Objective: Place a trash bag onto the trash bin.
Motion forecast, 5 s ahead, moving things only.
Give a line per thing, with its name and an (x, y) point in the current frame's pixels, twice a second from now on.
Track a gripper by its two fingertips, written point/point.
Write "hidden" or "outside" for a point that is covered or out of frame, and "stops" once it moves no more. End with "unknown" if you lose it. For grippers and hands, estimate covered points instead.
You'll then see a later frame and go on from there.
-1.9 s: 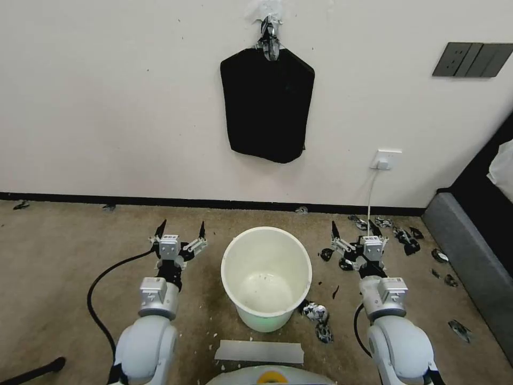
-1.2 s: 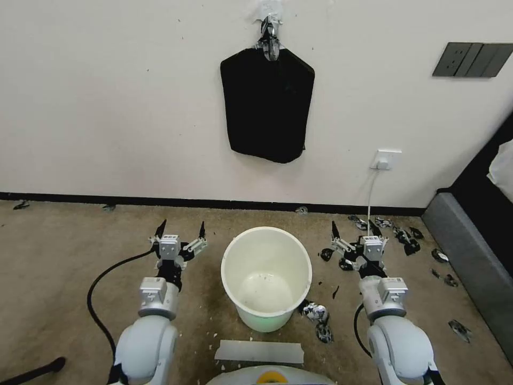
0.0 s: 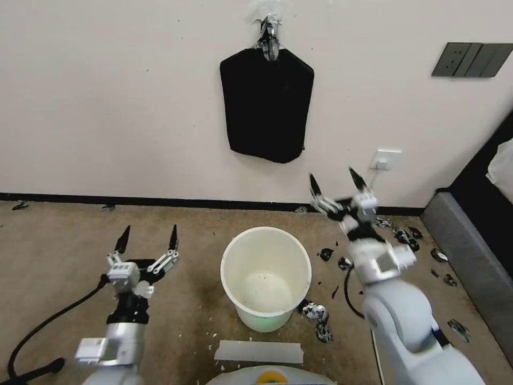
robot's left gripper: (131, 230)/(175, 228) (124, 229)/(170, 228) (116, 235)/(163, 232) (114, 239)/(161, 235) (111, 241)/(158, 237) (110, 242)/(157, 237) (108, 242)/(155, 237) (109, 243)/(156, 238) (110, 241)/(157, 236) (97, 227)/(147, 222) (101, 231)/(150, 226)
robot's right gripper: (351, 171)/(311, 177) (305, 88)/(265, 94) (296, 50)/(255, 55) (286, 42)/(255, 45) (274, 46)/(264, 47) (269, 46)/(269, 46) (272, 59)/(272, 59) (267, 81)/(267, 81) (266, 112)/(266, 112) (270, 88)/(266, 89) (289, 33)/(261, 36)

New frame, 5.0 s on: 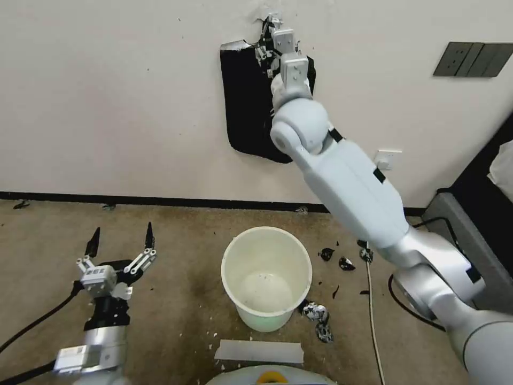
robot's left gripper: (101, 231)/(150, 226) (103, 234)/(152, 228) (105, 237)/(153, 231) (106, 237)/(155, 231) (107, 237)/(155, 232) (107, 238)/(156, 232) (113, 235)/(161, 231) (111, 218)/(161, 217) (80, 165)/(134, 170) (103, 135)/(150, 144) (162, 91)/(198, 103)
robot's right gripper: (289, 33)/(261, 36) (289, 46)/(256, 50) (277, 49)/(265, 50) (272, 49)/(272, 49) (273, 67)/(273, 67) (271, 86)/(271, 87) (270, 117)/(270, 117) (269, 144)/(269, 144) (259, 158)/(259, 158) (253, 141)/(252, 141) (253, 134)/(253, 134)

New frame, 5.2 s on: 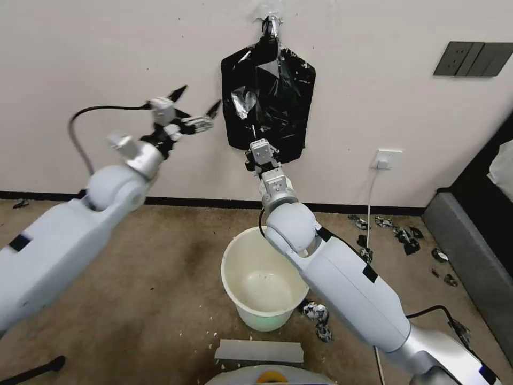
robot's left gripper: (177, 88)/(211, 101) (220, 85)/(249, 104) (231, 78)/(258, 102) (236, 84)/(252, 96) (243, 90)/(243, 90) (238, 90)/(238, 90) (236, 89)/(236, 89) (231, 88)/(232, 88) (230, 89)/(231, 89) stops
robot's right gripper: (253, 134)/(253, 134) (253, 129)/(253, 129) (254, 130)/(254, 130) (256, 130)/(256, 131) (258, 132)/(258, 132) (268, 127)/(249, 133) (282, 82)/(245, 108) (278, 81)/(252, 109) (288, 87)/(269, 107) (280, 92)/(275, 97) (281, 95)/(281, 95)

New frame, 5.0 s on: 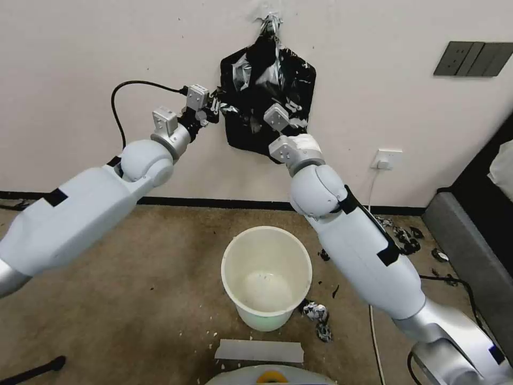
black plastic trash bag: (265, 99) (255, 121) (247, 147) (262, 195) (262, 219) (252, 233) (257, 251) (260, 270) (265, 292) stops
robot's left gripper: (225, 90)/(225, 90) (202, 128)/(202, 128) (186, 143)/(186, 143) (206, 198)/(206, 198) (203, 221)/(203, 221) (189, 230)/(190, 230) (196, 261)/(196, 261) (205, 286)/(205, 286) (211, 309)/(212, 309) stops
robot's right gripper: (280, 99)/(280, 99) (294, 122)/(294, 122) (318, 130)/(318, 130) (331, 163)/(331, 164) (320, 193)/(319, 193) (303, 206)/(303, 206) (314, 237)/(314, 237) (317, 263)/(317, 264) (316, 282)/(316, 283) (317, 290)/(317, 290) (318, 292)/(318, 292)

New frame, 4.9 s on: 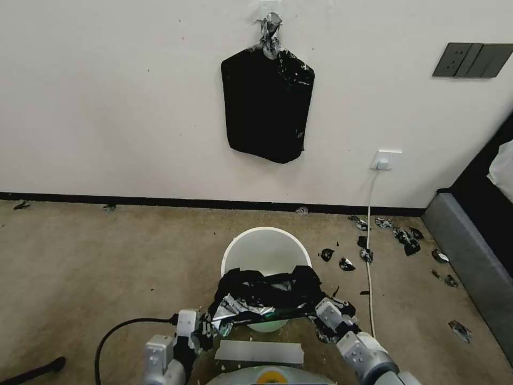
robot's left gripper: (213, 313)/(213, 313) (214, 314)/(214, 314) (205, 300)/(222, 304) (201, 298)/(232, 316) (206, 298)/(235, 323) (210, 296)/(238, 325) (200, 289)/(232, 309) (198, 289)/(230, 306) (197, 293)/(229, 309) (195, 297)/(227, 314) (193, 294)/(226, 310)
robot's right gripper: (318, 291)/(318, 291) (318, 293)/(318, 293) (320, 287)/(310, 297) (327, 280)/(305, 306) (327, 278)/(303, 310) (319, 276)/(299, 315) (302, 276)/(284, 319) (295, 286)/(279, 336) (299, 270)/(278, 317) (311, 253)/(288, 289) (325, 226)/(302, 243)

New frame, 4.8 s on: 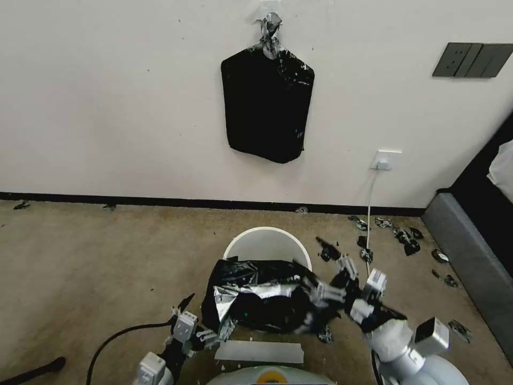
black plastic trash bag: (263, 296) (268, 300) (269, 301) (269, 300) (269, 299) (267, 299) (266, 299) (265, 299) (254, 297) (241, 292) (234, 278)
pale green trash bin: (266, 278) (266, 278) (266, 278) (266, 278) (266, 278) (266, 278) (266, 278) (266, 278) (263, 277) (260, 275) (259, 268)
robot's left gripper: (194, 297)/(226, 313) (192, 290)/(224, 306) (202, 285)/(232, 306) (190, 277)/(223, 295) (181, 273)/(215, 288) (177, 277)/(212, 292) (167, 280)/(203, 297) (157, 280)/(193, 297) (152, 280)/(189, 296) (153, 279)/(190, 294) (154, 269)/(191, 280)
robot's right gripper: (320, 238)/(297, 259) (325, 214)/(295, 234) (313, 200)/(288, 230) (280, 206)/(263, 238) (268, 214)/(255, 246) (259, 220)/(248, 251) (264, 218)/(256, 247) (269, 227)/(264, 245) (269, 234)/(267, 240) (276, 236)/(274, 237) (284, 239)/(282, 239)

